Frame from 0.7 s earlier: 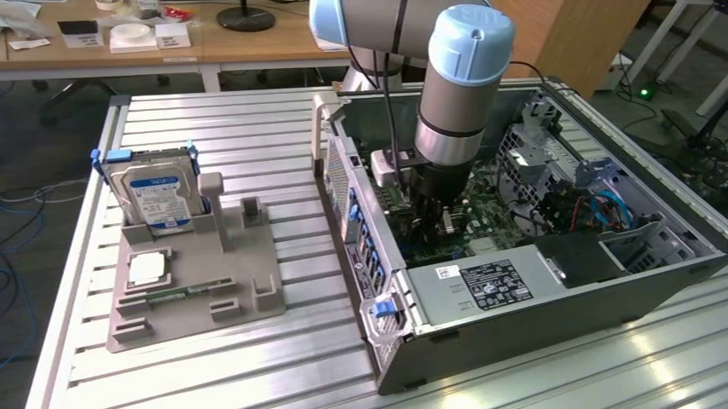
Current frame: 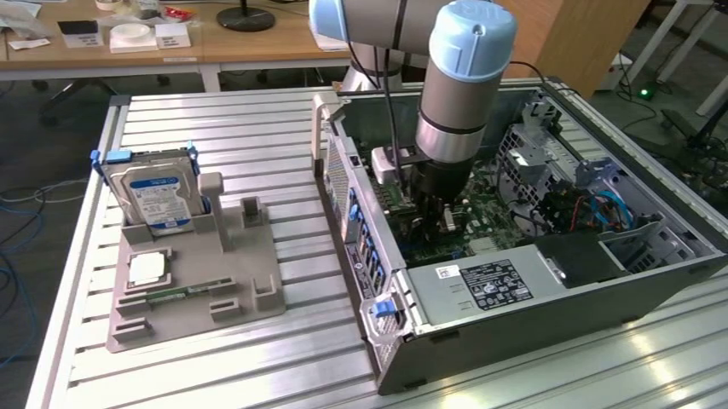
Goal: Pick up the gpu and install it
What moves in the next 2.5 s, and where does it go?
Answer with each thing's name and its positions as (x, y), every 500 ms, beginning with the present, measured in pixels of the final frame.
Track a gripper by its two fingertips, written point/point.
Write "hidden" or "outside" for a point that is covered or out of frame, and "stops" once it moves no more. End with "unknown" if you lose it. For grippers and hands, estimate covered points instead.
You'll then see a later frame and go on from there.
dark graphics card: (428, 247) (431, 240) (433, 235) (434, 233) (435, 230) (436, 227)
gripper: (421, 232)/(425, 243) (423, 223)/(429, 236) (427, 213)/(433, 226) (429, 208)/(435, 221) (431, 211)/(433, 217) (432, 214)/(432, 214)

